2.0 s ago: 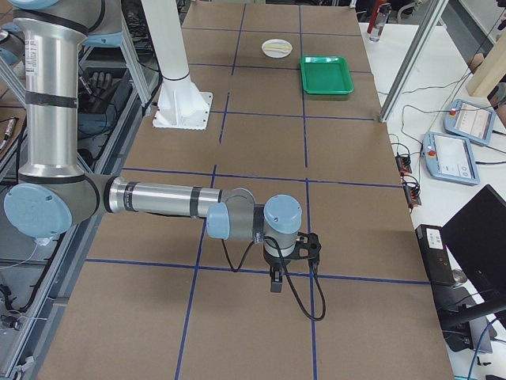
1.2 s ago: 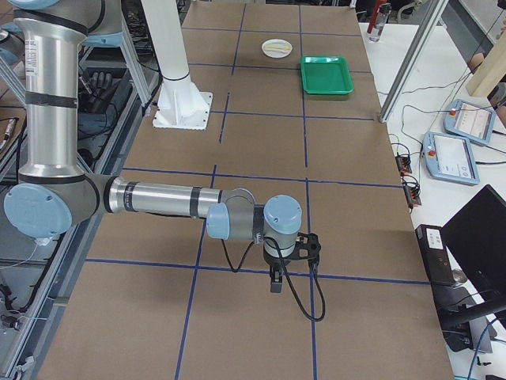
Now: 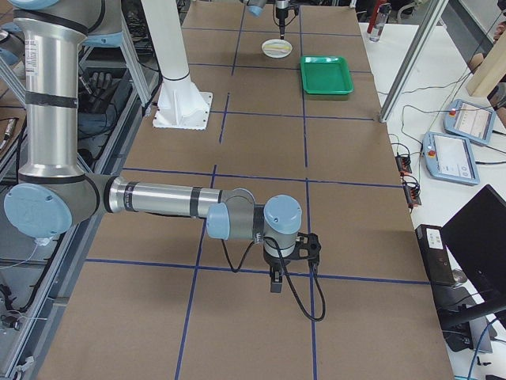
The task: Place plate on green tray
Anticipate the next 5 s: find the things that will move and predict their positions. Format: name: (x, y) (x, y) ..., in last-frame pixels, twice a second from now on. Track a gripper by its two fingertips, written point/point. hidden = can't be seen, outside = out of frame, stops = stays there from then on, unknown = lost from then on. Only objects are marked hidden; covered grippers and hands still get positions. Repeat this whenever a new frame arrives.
white plate with yellow utensil: (277, 48) (277, 48) (277, 48) (275, 48) (273, 48) (275, 42) (278, 32) (294, 42) (311, 53) (327, 64) (327, 68)
right gripper: (282, 40)/(282, 36) (281, 41)/(281, 38) (279, 44)/(279, 40) (277, 42)/(277, 40) (275, 41)/(275, 39) (276, 35)/(276, 33) (280, 27)/(280, 25) (292, 36)/(292, 35) (306, 46)/(305, 45) (319, 56)/(317, 55) (320, 58)/(317, 57)

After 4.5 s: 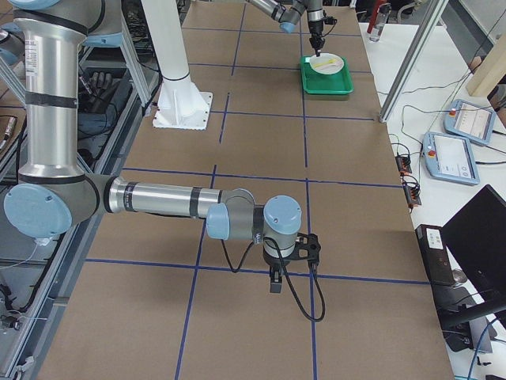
white plate with yellow utensil: (327, 63) (327, 68) (327, 72) stops
right gripper: (319, 56)/(317, 55) (320, 58)/(317, 57) (322, 61)/(316, 59) (323, 60)/(316, 59) (323, 39)/(317, 38) (319, 25)/(315, 23) (313, 13)/(312, 10) outside outside outside outside

